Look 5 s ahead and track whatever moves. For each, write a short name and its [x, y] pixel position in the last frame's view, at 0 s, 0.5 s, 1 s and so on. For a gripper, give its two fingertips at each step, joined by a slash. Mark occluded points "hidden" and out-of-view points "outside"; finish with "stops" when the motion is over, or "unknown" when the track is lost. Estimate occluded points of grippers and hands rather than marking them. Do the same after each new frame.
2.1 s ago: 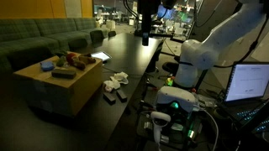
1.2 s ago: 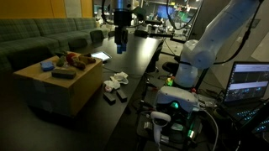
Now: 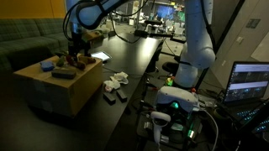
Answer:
brown plush animal: [81, 61] [81, 61] [81, 61] [82, 62] [82, 62] [81, 64] [82, 67] [91, 76] [99, 87] [92, 105] [86, 123]
gripper: [86, 56]/[76, 61] [84, 55]/[75, 60] [87, 55]/[78, 60] [88, 59]/[79, 64] [86, 62]/[81, 65] [85, 65]/[85, 65] [86, 66]/[85, 66] [97, 67]/[96, 67] [104, 86]/[104, 86] [101, 110]/[101, 110] [93, 119]/[93, 119]

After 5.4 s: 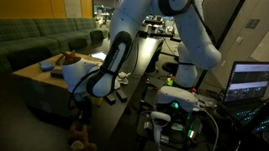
gripper: [90, 117]/[88, 122] [96, 104]/[90, 115] [107, 95]/[100, 104] [113, 92]/[105, 99] [115, 94]/[108, 99] [114, 96]/[107, 101] [113, 97]/[106, 101] [113, 95]/[106, 100] [112, 97]/[105, 102] [110, 99]/[105, 103] [110, 100]/[107, 103]

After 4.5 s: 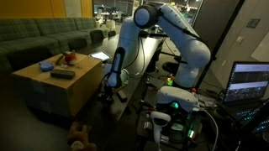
dark rectangular block: [106, 100] [108, 99] [111, 98] [114, 87] [107, 73] [99, 67] [91, 61] [88, 60] stops
gripper: [110, 99]/[105, 103] [110, 100]/[107, 103] [117, 98]/[114, 102] [122, 87]/[119, 91] [113, 72]/[110, 76] [103, 60]/[99, 63] [96, 59]/[92, 62] [94, 61]/[90, 64] [94, 59]/[88, 63] [91, 55]/[84, 60] [83, 50]/[75, 54]

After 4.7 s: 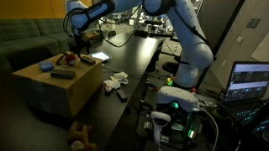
red plush radish with green leaves: [68, 59] [68, 59] [68, 59] [68, 59] [69, 57] [69, 54] [69, 51] [85, 57] [102, 64] [115, 72] [109, 84]
gripper: [88, 53]/[80, 57] [79, 49]/[70, 53] [75, 51]/[66, 56] [76, 56]/[67, 61] [74, 59]/[69, 62] [71, 59]/[69, 60] [71, 53]/[70, 54] [87, 47]/[85, 48] [108, 54]/[107, 54] [120, 73]/[119, 75] [115, 91]/[114, 92]

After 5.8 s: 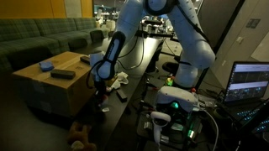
dark rectangular block: [121, 96] [121, 96] [121, 96] [121, 96] [121, 96] [121, 96] [121, 96] [121, 96] [120, 97] [119, 94] [118, 85]
gripper: [103, 99]/[101, 101] [104, 95]/[99, 101] [109, 90]/[104, 96] [118, 89]/[111, 94] [123, 89]/[116, 93] [125, 91]/[119, 95] [126, 94]/[119, 97] [125, 96]/[119, 98] [123, 97]/[119, 98] [123, 96]/[118, 98] [122, 86]/[118, 88]

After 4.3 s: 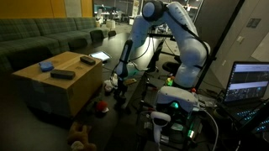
dark rectangular block: [120, 98] [119, 90] [112, 77] [100, 63] [84, 59] [76, 62] [74, 64] stops
gripper: [123, 97]/[118, 98] [123, 92]/[119, 94] [118, 77]/[115, 80] [104, 62]/[101, 66] [88, 57]/[84, 61] [80, 62]/[76, 66] [78, 63]/[75, 67] [78, 64]/[75, 68] [78, 62]/[74, 68] [74, 57]/[68, 64] [63, 59]/[57, 66]

